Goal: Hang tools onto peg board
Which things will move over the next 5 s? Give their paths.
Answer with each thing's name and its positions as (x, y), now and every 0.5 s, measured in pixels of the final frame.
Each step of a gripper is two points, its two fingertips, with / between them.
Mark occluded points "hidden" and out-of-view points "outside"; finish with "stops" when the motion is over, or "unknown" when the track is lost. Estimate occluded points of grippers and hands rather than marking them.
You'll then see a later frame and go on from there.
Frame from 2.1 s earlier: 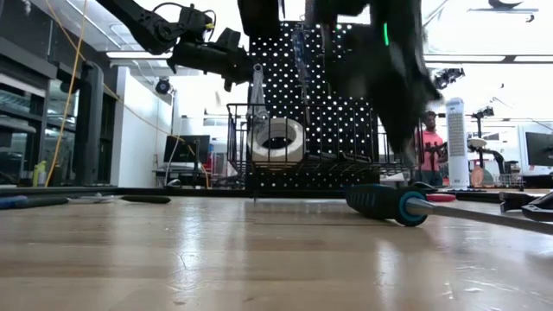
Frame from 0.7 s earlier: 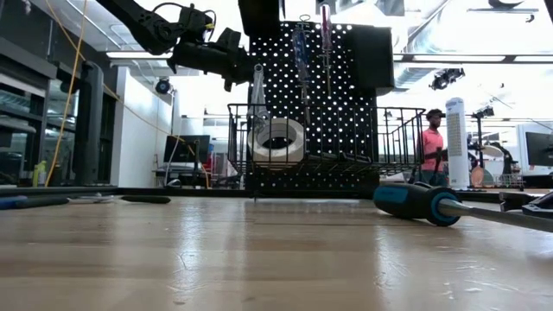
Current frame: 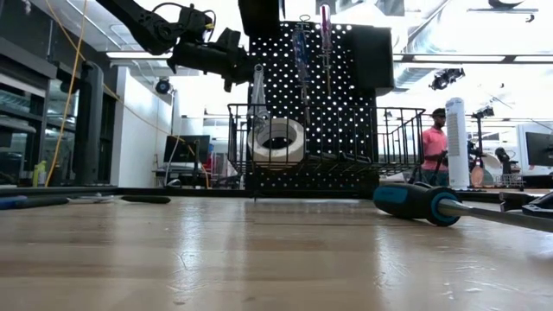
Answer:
black-handled pliers: (93, 200) (93, 200) (93, 200) (93, 200) (93, 200) (93, 200) (93, 200) (93, 200) (93, 200) (104, 201) (118, 202)
robot's left gripper: (265, 77)/(267, 72) (263, 73)/(266, 65) (256, 73)/(259, 61) (247, 74)/(250, 62) (227, 75)/(231, 61) (164, 115)/(168, 101) (139, 147)/(129, 141) (136, 173)/(118, 171) (132, 211)/(118, 214) (130, 193)/(129, 193) (153, 81)/(153, 80)

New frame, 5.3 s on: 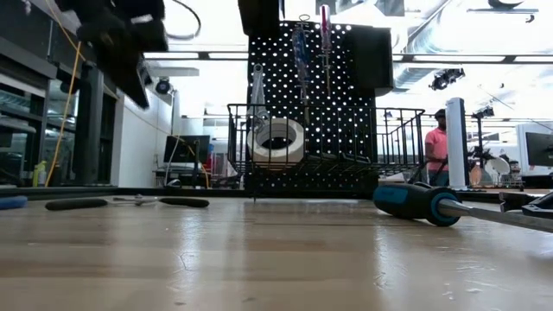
black-handled pliers: (127, 203) (127, 203) (128, 203) (126, 202) (158, 202) (183, 202) (183, 202) (187, 202) (186, 203) (179, 204) (179, 204)
robot's left gripper: (146, 107)/(146, 107) (144, 176)/(141, 170) (143, 214)/(137, 218) (133, 220)/(132, 222) (152, 155)/(152, 155) (158, 127)/(158, 127) (177, 181)/(158, 184) (176, 211)/(156, 215) (156, 208)/(155, 208) (147, 180)/(147, 180) (150, 136)/(150, 136)

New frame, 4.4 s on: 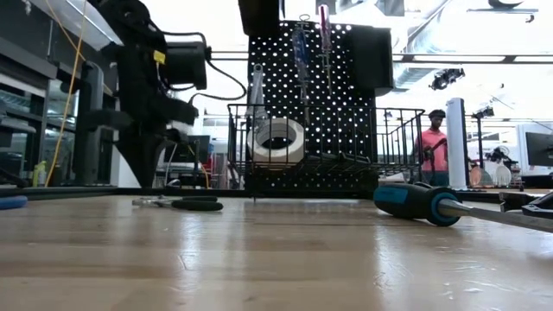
black-handled pliers: (179, 204) (179, 204) (179, 204) (186, 205) (203, 208) (213, 209) (213, 209) (217, 209) (235, 188) (226, 160) (212, 214)
robot's left gripper: (148, 187)/(147, 187) (142, 139)/(142, 139) (168, 176)/(168, 176) (167, 206)/(167, 206) (200, 193)/(200, 193) (154, 122)/(154, 122) (153, 90)/(153, 90) (153, 99)/(153, 99) (169, 61)/(169, 61) (175, 56)/(175, 56) (169, 90)/(165, 85)
robot's right gripper: outside outside outside outside outside (253, 68)/(262, 85) (227, 204)/(232, 206) (248, 280)/(248, 275) (277, 221)/(277, 221) (241, 52)/(241, 52) (255, 11)/(255, 11)

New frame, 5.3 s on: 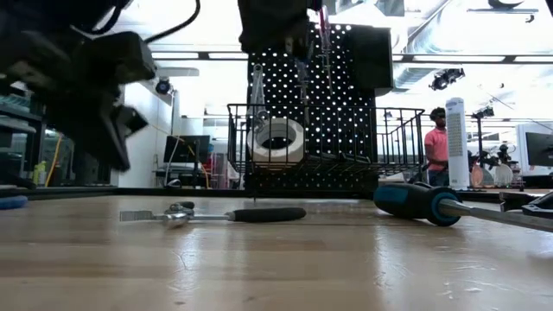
black-handled pliers: (212, 214) (222, 214) (257, 215) (283, 215) (296, 213) (309, 212) (304, 212) (299, 212) (296, 212) (302, 212) (311, 212)
black and blue screwdriver: (453, 209) (453, 209) (453, 209) (453, 209) (453, 209) (453, 209) (474, 212) (495, 215) (522, 212) (536, 210) (537, 210)
robot's left gripper: (127, 169)/(127, 169) (151, 236)/(151, 236) (209, 241)/(209, 241) (271, 219)/(271, 219) (260, 214)/(260, 214) (270, 205)/(270, 205) (246, 142)/(246, 142) (202, 69)/(202, 69) (204, 73)/(204, 73) (250, 150)/(250, 150) (264, 197)/(264, 197)
robot's right gripper: (250, 59)/(250, 62) (295, 114)/(295, 115) (292, 182)/(293, 185) (293, 226)/(291, 223) (347, 211)/(335, 208) (362, 266)/(344, 256) (355, 268)/(354, 267) (329, 179)/(329, 179) (315, 128)/(315, 128) (346, 213)/(346, 213) (364, 216)/(364, 216)

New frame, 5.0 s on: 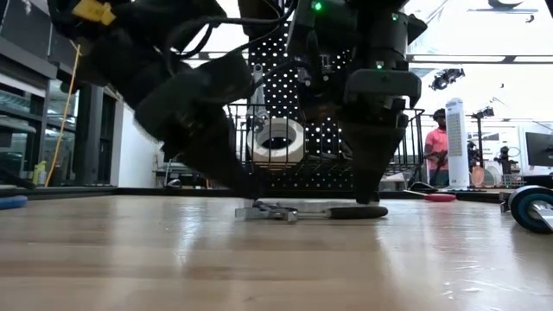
black-handled pliers: (311, 212) (316, 210) (321, 210) (321, 210) (286, 134) (251, 58) (230, 13) hidden hidden hidden hidden
robot's left gripper: (264, 197)/(264, 197) (255, 221)/(255, 221) (257, 241)/(257, 241) (258, 239)/(258, 239) (260, 237)/(260, 237) (224, 101)/(224, 101) outside outside outside outside outside
robot's right gripper: (364, 216)/(364, 216) (406, 194)/(406, 194) (409, 200)/(407, 200) (394, 219)/(370, 212) (401, 255)/(398, 253) (379, 157)/(377, 158) outside outside outside outside outside

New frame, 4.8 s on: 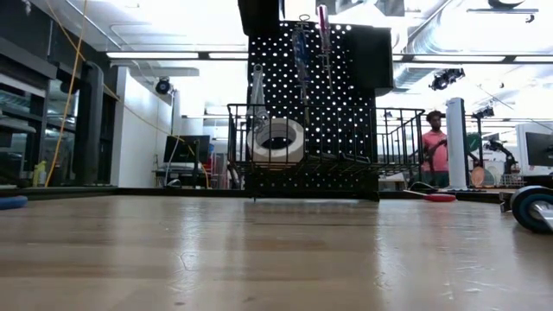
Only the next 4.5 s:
black-handled pliers: hidden hidden hidden hidden (307, 3) (260, 26) (241, 37) (239, 39) (229, 48) hidden
robot's left gripper: outside outside (234, 4)/(234, 4) (225, 11)/(225, 11) outside (213, 31)/outside (206, 48)/(210, 3) (205, 40)/(207, 15) (198, 38)/(198, 37) (147, 15)/(147, 14)
robot's right gripper: outside outside outside (378, 7)/(378, 7) (351, 21)/(351, 22) (312, 78)/(311, 78) (286, 74)/(285, 74) (284, 74)/(283, 74) (280, 59)/(273, 58) (325, 27)/(320, 42)

